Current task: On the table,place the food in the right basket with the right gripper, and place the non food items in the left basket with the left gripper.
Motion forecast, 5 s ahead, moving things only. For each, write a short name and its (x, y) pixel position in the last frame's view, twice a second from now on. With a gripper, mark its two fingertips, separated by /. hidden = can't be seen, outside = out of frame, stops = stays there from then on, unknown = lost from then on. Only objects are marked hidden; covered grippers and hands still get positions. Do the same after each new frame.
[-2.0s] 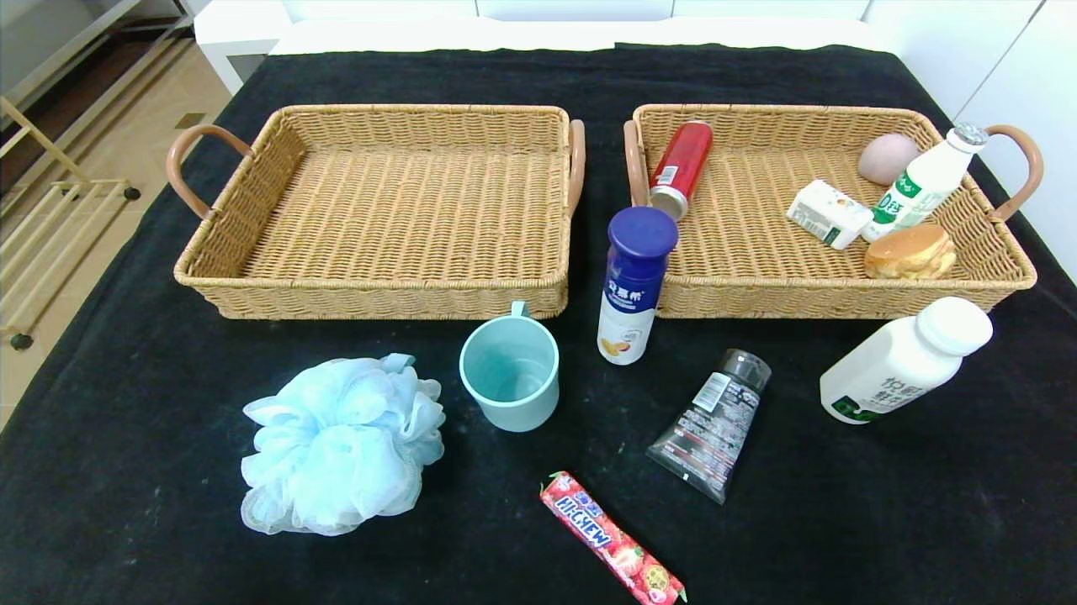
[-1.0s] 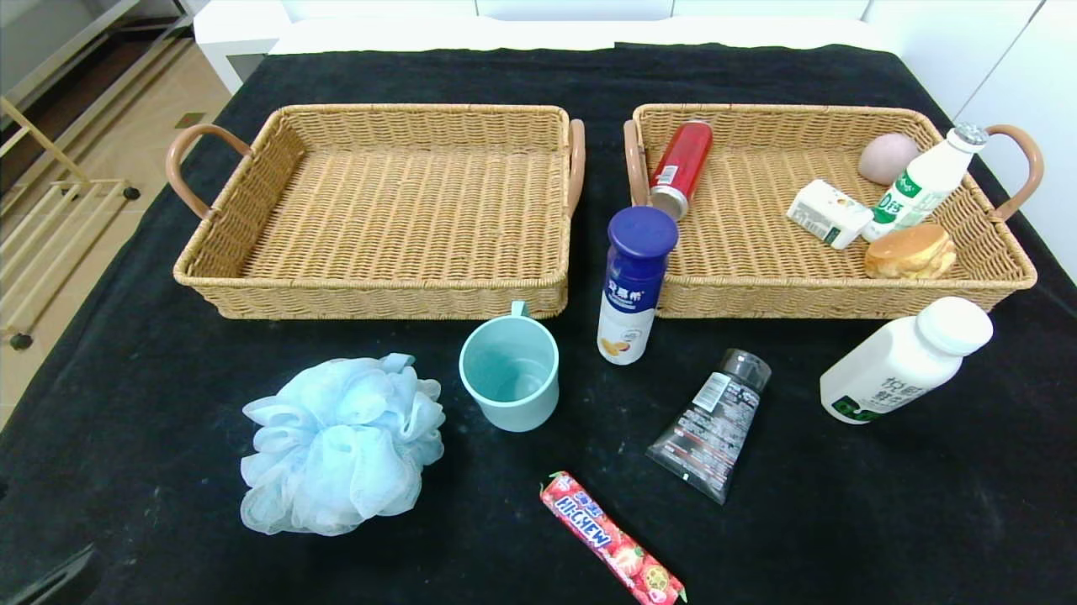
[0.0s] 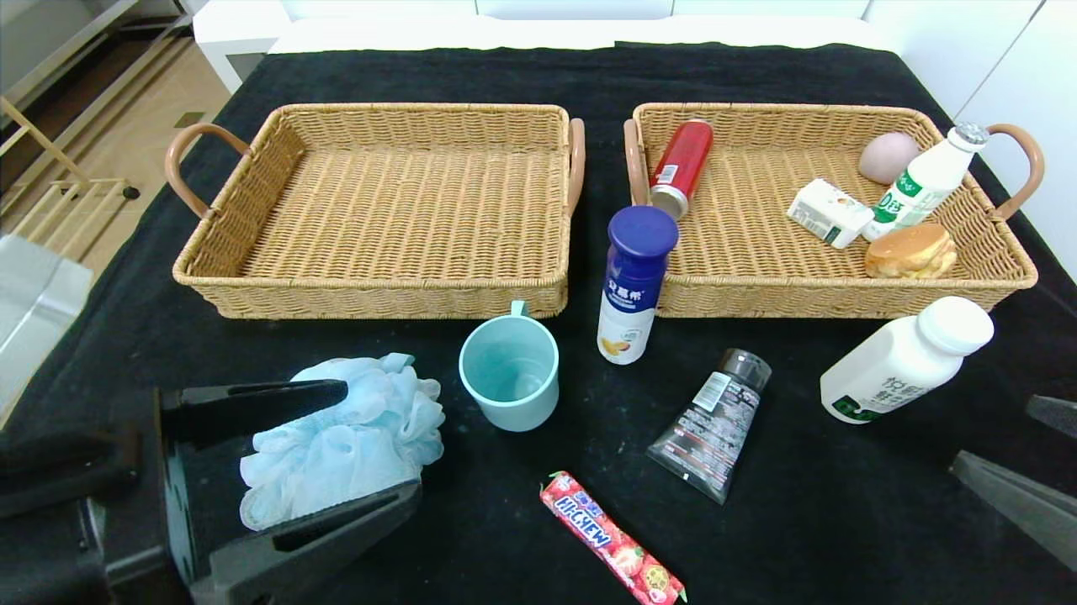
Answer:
white yogurt bottle with white cap: (904, 361) (904, 361) (904, 361) (904, 361) (904, 361) (904, 361) (910, 363) (909, 364) (910, 369) (954, 322) (961, 239)
left gripper: (347, 390)/(421, 486) (349, 383)/(428, 470) (343, 375)/(422, 459) (335, 372)/(415, 460) (328, 370)/(407, 459) stops
right gripper: (954, 460)/(1028, 403) (937, 457)/(1013, 403) (932, 427)/(1025, 390) (904, 370)/(1011, 355) (860, 329)/(968, 328) (847, 326)/(957, 323) (865, 333)/(942, 331) (864, 336)/(940, 334) (863, 343)/(939, 340) (903, 295)/(980, 293) (912, 212)/(989, 212)

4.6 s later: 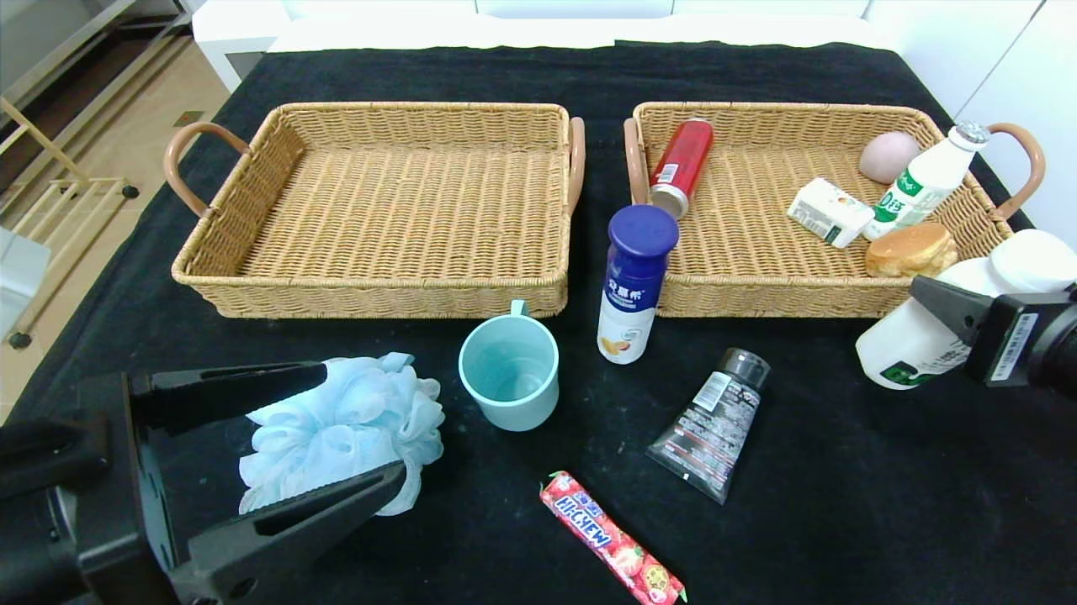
white yogurt bottle with white cap: (964, 311) (947, 226) (876, 168) (814, 160) (796, 160) (783, 170) (769, 180) (761, 179) stops
right gripper: (912, 284)/(989, 282) (898, 199)/(974, 200) (828, 145)/(899, 146) (775, 138)/(838, 138) (762, 140)/(819, 138) (753, 145)/(810, 142) (745, 150)/(800, 147) (738, 153)/(810, 143) (757, 187)/(832, 174) (770, 248)/(854, 230) (773, 317)/(867, 291)

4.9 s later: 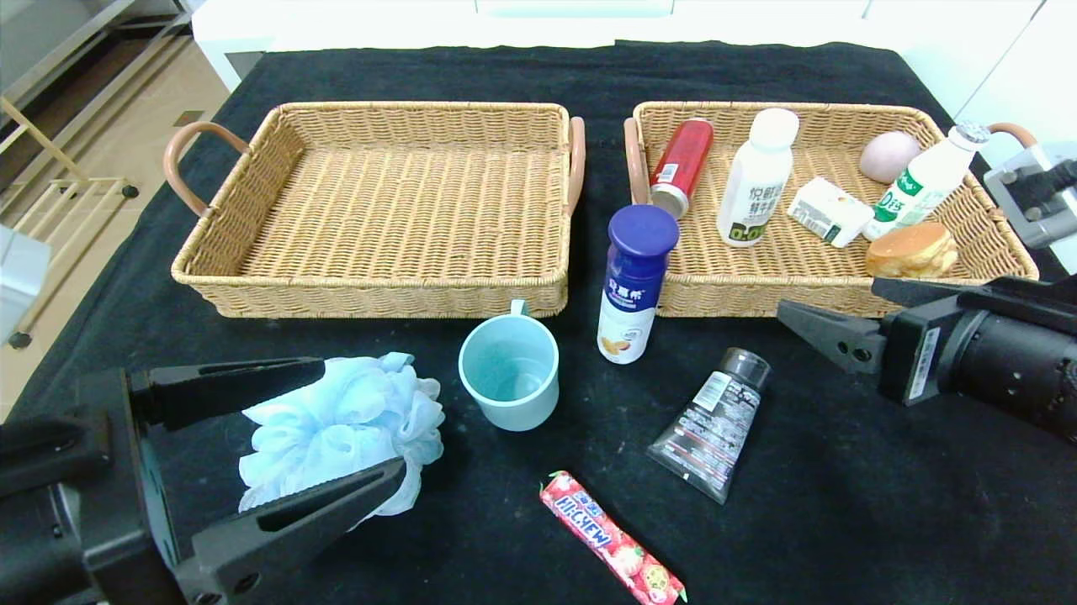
left gripper: (325, 368)/(404, 462) (314, 359)/(394, 460) (301, 354)/(382, 457) stops
right gripper: (779, 309)/(873, 286) (734, 363)/(826, 324) (663, 359)/(749, 314) (592, 343)/(683, 300) (583, 327)/(677, 290) (575, 311)/(671, 279) (568, 297)/(666, 271) (574, 294)/(665, 271) (581, 291)/(663, 271) (595, 286)/(661, 275) (596, 287)/(661, 276)

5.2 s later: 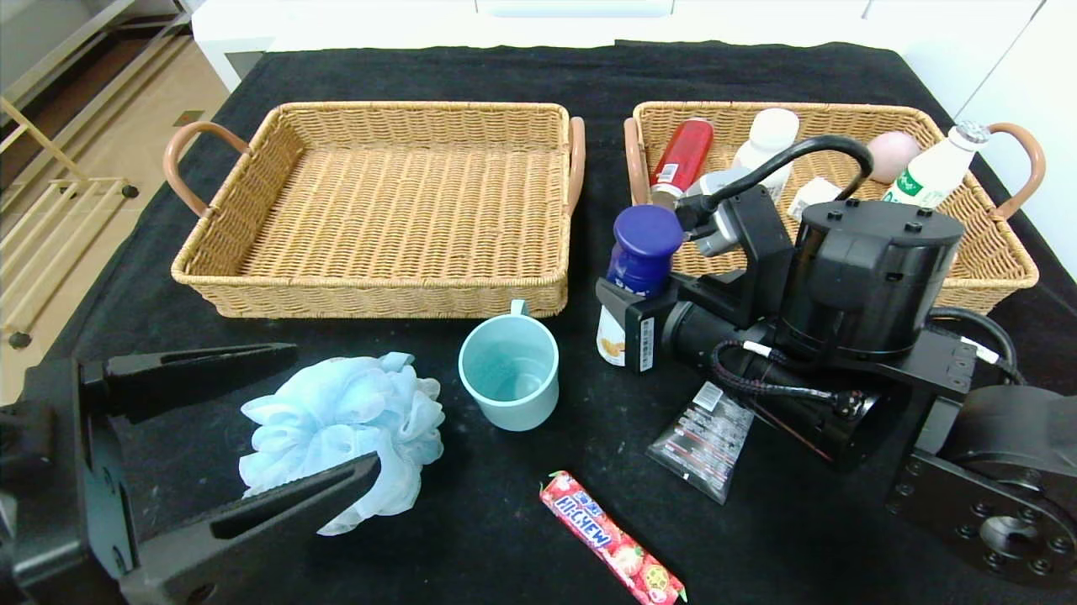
blue and white drink bottle: (636, 284) (665, 259) (710, 207) (753, 162) (761, 146) (736, 174) (721, 196) stops
right gripper: (596, 287)/(661, 276) (620, 263)/(692, 253) (651, 215)/(734, 207) (699, 167)/(780, 160) (712, 148)/(786, 143) (703, 162)/(765, 155) (702, 182)/(766, 172) (716, 213)/(800, 195) (775, 262)/(877, 239) (801, 327)/(905, 301) (794, 375)/(895, 344)

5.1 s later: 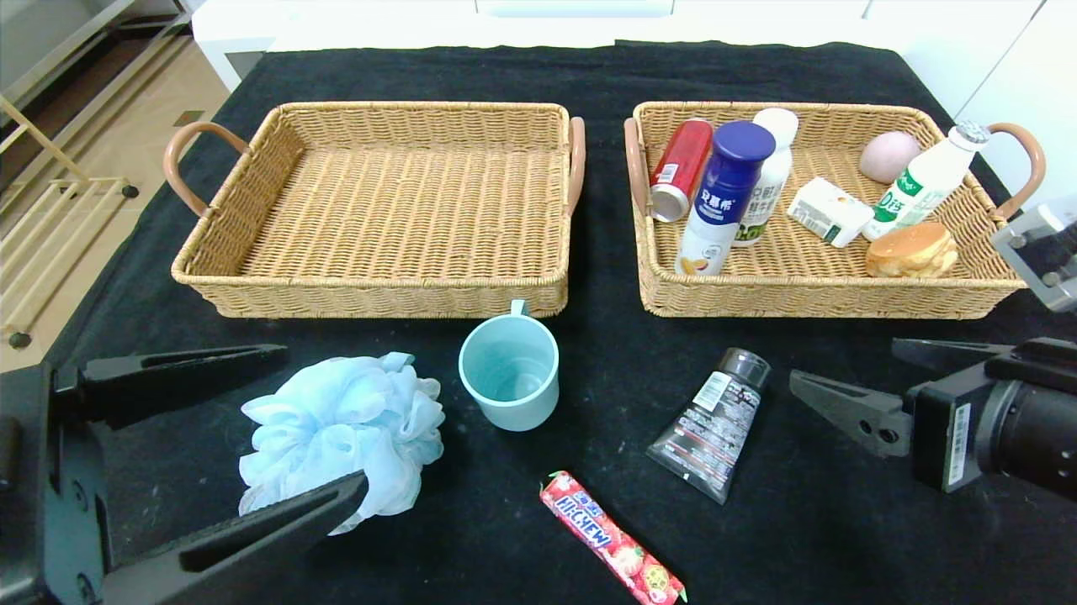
left gripper: (288, 355)/(367, 479) (285, 356)/(363, 489) (275, 351)/(351, 486) (270, 350)/(345, 487) stops
right gripper: (791, 380)/(892, 348) (774, 377)/(871, 369) (718, 358)/(822, 380) (687, 356)/(799, 383) (676, 361)/(785, 388) (672, 368)/(780, 395) (672, 375)/(777, 402) (688, 383)/(758, 402) (694, 387)/(750, 402) (693, 388)/(749, 403) (709, 372)/(771, 386)

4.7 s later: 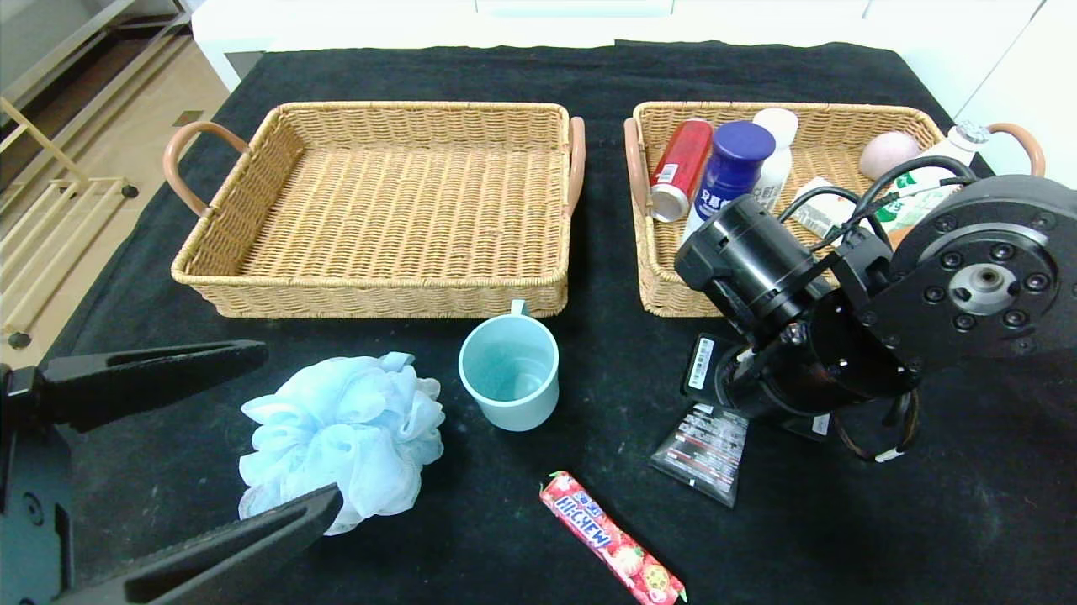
dark gray cosmetic tube: (710, 430) (734, 403) (708, 323) (622, 216) (558, 186) (540, 177) (529, 170) (519, 167) (516, 181) (512, 194) (510, 202)
left gripper: (268, 351)/(342, 491) (269, 353)/(343, 492) (268, 350)/(342, 489) (254, 337)/(331, 469) (242, 324)/(322, 452) (241, 323)/(322, 450) (242, 323)/(323, 450) (243, 323)/(324, 451) (247, 326)/(328, 453) (252, 329)/(332, 456) (256, 332)/(337, 458)
right gripper: (695, 390)/(751, 405) (713, 360)/(778, 373) (678, 284)/(755, 295) (589, 179)/(669, 190) (532, 157)/(598, 167) (515, 154)/(576, 161) (504, 152)/(562, 158) (495, 152)/(552, 155) (493, 158)/(560, 154) (492, 164)/(567, 153) (521, 183)/(605, 167)

